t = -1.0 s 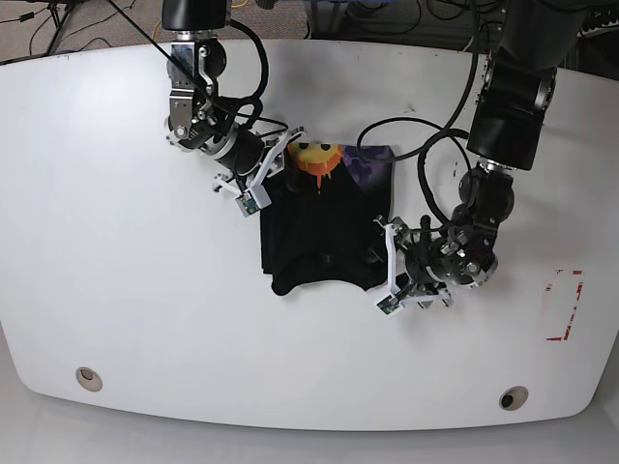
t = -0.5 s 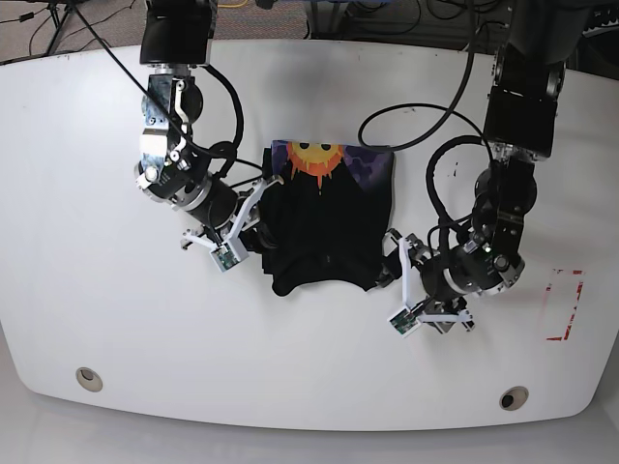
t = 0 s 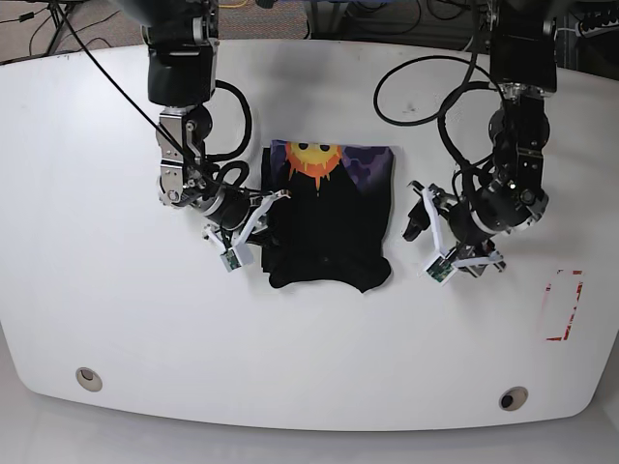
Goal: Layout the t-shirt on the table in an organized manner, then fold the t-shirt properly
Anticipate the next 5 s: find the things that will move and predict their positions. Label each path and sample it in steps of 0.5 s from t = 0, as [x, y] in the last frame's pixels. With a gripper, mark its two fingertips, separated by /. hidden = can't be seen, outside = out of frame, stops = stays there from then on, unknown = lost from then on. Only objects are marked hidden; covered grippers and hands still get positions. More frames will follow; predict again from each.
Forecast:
black t-shirt with sun print: [327, 215] [316, 219] [316, 219] [324, 216] [371, 204] [459, 187] [546, 170] [572, 165] [582, 163] stops
robot's left gripper: [433, 263]/[407, 240] [417, 248]/[389, 227] [323, 274]/[293, 255] [333, 236]/[304, 224] [396, 222]/[369, 206] [512, 208]/[489, 187] [571, 194]/[549, 174] [601, 192]/[579, 172] [617, 230]/[596, 210] [545, 269]/[516, 252] [498, 232]/[463, 224]
robot's right gripper: [285, 246]/[279, 248] [264, 275]/[257, 279] [206, 290]/[198, 294] [194, 273]/[186, 277] [196, 261]/[188, 264] [195, 259]/[188, 263] [195, 258]/[187, 262] [196, 250]/[188, 254] [197, 244]/[189, 248] [199, 247]/[191, 251] [190, 209]/[182, 212]

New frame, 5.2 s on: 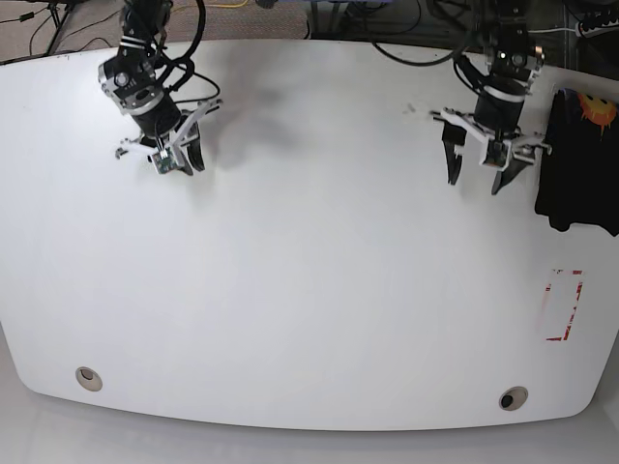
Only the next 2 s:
robot's left gripper: [492, 190]/[456, 181] [477, 59]/[444, 48] outside outside outside
robot's right gripper: [196, 170]/[189, 173] [188, 82]/[181, 85] outside outside outside

